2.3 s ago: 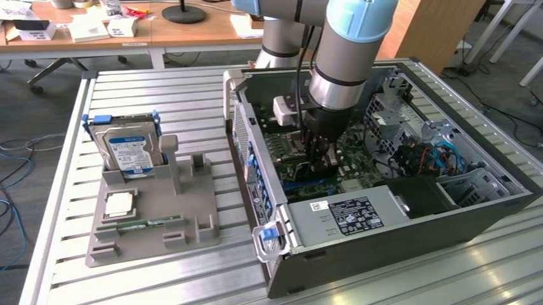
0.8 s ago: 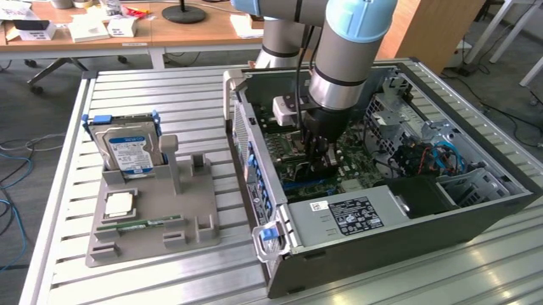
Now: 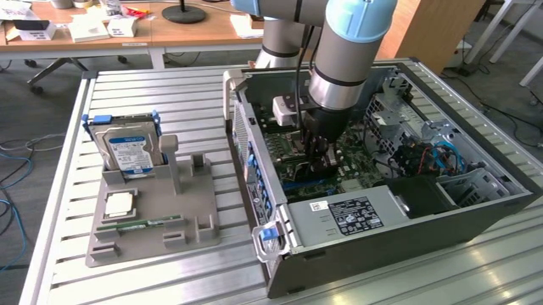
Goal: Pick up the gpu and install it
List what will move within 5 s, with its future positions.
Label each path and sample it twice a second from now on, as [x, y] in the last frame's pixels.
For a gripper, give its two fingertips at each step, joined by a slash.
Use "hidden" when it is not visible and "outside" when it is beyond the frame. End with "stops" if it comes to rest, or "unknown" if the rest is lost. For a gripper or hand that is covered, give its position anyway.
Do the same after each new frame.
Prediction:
gripper: [308, 166]/[310, 173] [308, 166]/[310, 173] [308, 166]/[310, 173] [307, 166]/[310, 173] [306, 163]/[311, 175] [306, 163]/[311, 175] [306, 163]/[311, 175] [307, 163]/[312, 175] [307, 161]/[312, 173] [308, 157]/[313, 169] [309, 153]/[315, 165]

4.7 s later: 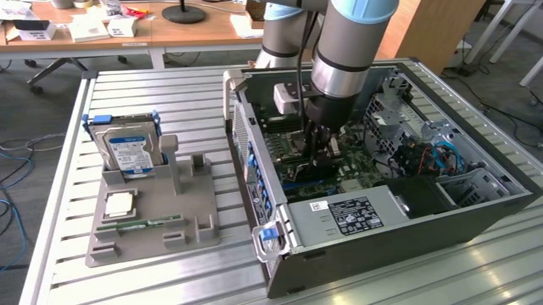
gripper: [309, 156]/[314, 168] [310, 151]/[315, 163] [311, 147]/[317, 159] [312, 144]/[318, 156] [313, 140]/[319, 152] [313, 140]/[319, 152] [313, 140]/[319, 152] [313, 140]/[319, 152] [314, 142]/[318, 150] stops

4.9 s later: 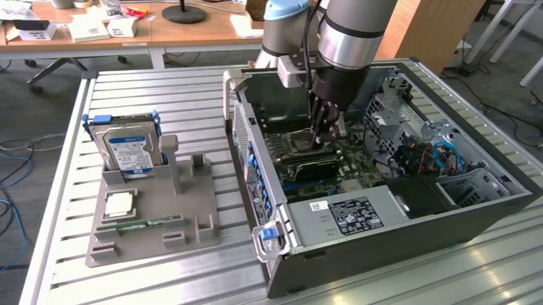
gripper: [316, 146]/[316, 146] [316, 146]/[316, 146] [315, 147]/[316, 147] [315, 149]/[315, 149] [314, 151]/[314, 151] [314, 153]/[314, 153] [313, 155]/[313, 155] [312, 157]/[312, 158] stops

